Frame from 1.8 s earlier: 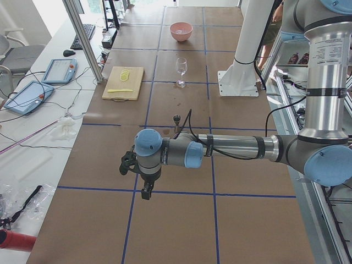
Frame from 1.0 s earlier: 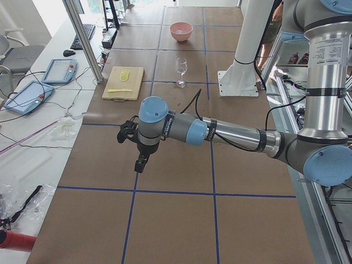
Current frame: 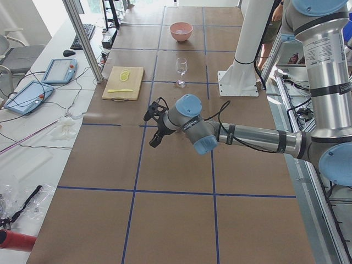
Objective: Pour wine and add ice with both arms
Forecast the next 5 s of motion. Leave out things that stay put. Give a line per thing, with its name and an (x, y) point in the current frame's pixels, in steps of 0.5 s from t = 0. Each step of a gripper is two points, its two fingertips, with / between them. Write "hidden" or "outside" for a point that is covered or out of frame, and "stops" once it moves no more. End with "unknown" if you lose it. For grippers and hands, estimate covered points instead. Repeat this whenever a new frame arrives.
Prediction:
robot's left gripper: (152, 143)/(160, 128) (167, 122)/(172, 108) (181, 117)/(182, 103) (188, 121)/(187, 107) (191, 120)/(191, 107) (188, 119)/(188, 106) (187, 126)/(186, 114) (185, 125)/(185, 113) (183, 124)/(183, 112) (182, 126)/(182, 116) (180, 127)/(179, 118)

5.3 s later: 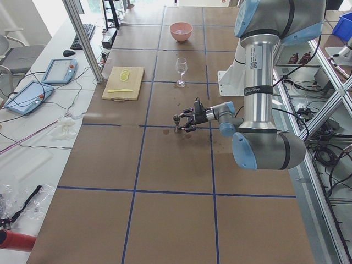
steel jigger: (177, 123) (177, 123) (177, 123) (177, 122) (175, 118) (174, 114) (169, 104) (163, 91) (163, 84) (162, 76) (165, 71)
robot's left gripper: (178, 129)/(177, 118) (175, 128)/(175, 118) (174, 128)/(174, 120) (174, 128)/(173, 121) (173, 126)/(173, 122) (172, 121)/(172, 118) (166, 112)/(166, 109) (159, 95)/(159, 93) (157, 85)/(158, 82) (158, 77)/(158, 75) (158, 73)/(159, 71)

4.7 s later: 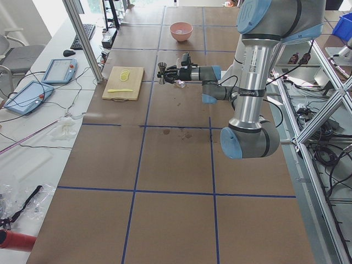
steel jigger: (162, 73) (166, 70) (170, 67) (174, 65) (179, 65) (179, 64) (179, 63) (179, 62) stops
robot's left gripper: (158, 75)/(158, 73) (159, 72)/(160, 70) (167, 68)/(168, 67) (171, 66)/(172, 65) (175, 67)/(176, 67) (175, 68)/(176, 68) (174, 65)/(175, 66) (175, 63)/(176, 64) (176, 62)/(176, 63) stops

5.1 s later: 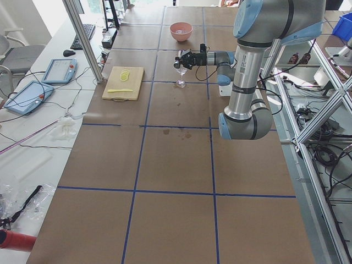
steel jigger: (179, 60) (179, 60) (178, 65) (176, 74) (174, 84) (172, 93) (170, 103) (169, 106) stops
robot's left gripper: (176, 59)/(176, 62) (176, 58)/(176, 61) (176, 60)/(176, 62) (174, 71)/(175, 74) (170, 84)/(170, 86) (166, 96)/(166, 99) (165, 104)/(166, 106) (165, 106)/(165, 108) stops
robot's right gripper: (175, 9)/(175, 5) (176, 9)/(176, 6) (176, 10)/(175, 7) (175, 10)/(175, 7) (174, 10)/(174, 6) (174, 11)/(174, 7) (175, 18)/(175, 13) (177, 25)/(178, 21) (179, 31)/(180, 26) (180, 35)/(181, 30) (181, 36)/(181, 31)

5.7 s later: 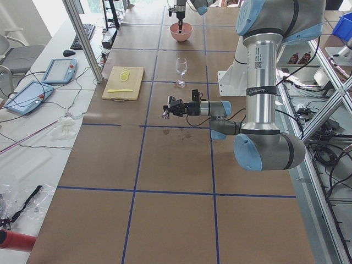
steel jigger: (167, 108) (168, 109) (169, 109) (170, 110) (171, 111) (171, 114) (171, 116) (171, 119) (171, 121) stops
robot's left gripper: (164, 107)/(164, 110) (164, 107)/(164, 109) (164, 108)/(165, 110) (165, 110)/(166, 111) (167, 112)/(168, 111) (168, 117)/(169, 115) (168, 119)/(169, 117) (168, 122)/(169, 119) (168, 124)/(168, 121) stops
robot's right gripper: (181, 35)/(181, 33) (181, 35)/(181, 33) (180, 33)/(180, 31) (180, 32)/(179, 30) (179, 31)/(179, 29) (178, 29)/(178, 27) (176, 24)/(176, 23) (171, 21)/(171, 21) stops

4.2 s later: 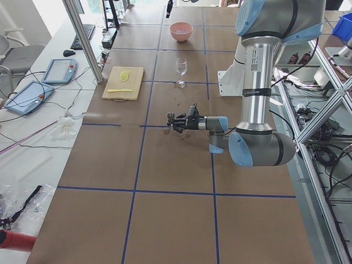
robot's left gripper: (168, 124)/(169, 121) (168, 124)/(169, 121) (167, 125)/(169, 120) (168, 126)/(171, 119) (169, 128)/(174, 118) (173, 130)/(179, 119) (182, 135)/(188, 124) (193, 129)/(201, 117) (192, 121)/(198, 108) (181, 122)/(187, 109) (168, 124)/(174, 110)
robot's right gripper: (169, 21)/(169, 20) (168, 20)/(169, 20) (169, 23)/(169, 22) (170, 28)/(171, 28) (171, 31)/(172, 31) (172, 33)/(172, 33) (174, 37)/(174, 37) (175, 39)/(175, 39) (178, 45)/(178, 45) (180, 50)/(180, 50) (183, 57)/(183, 56)

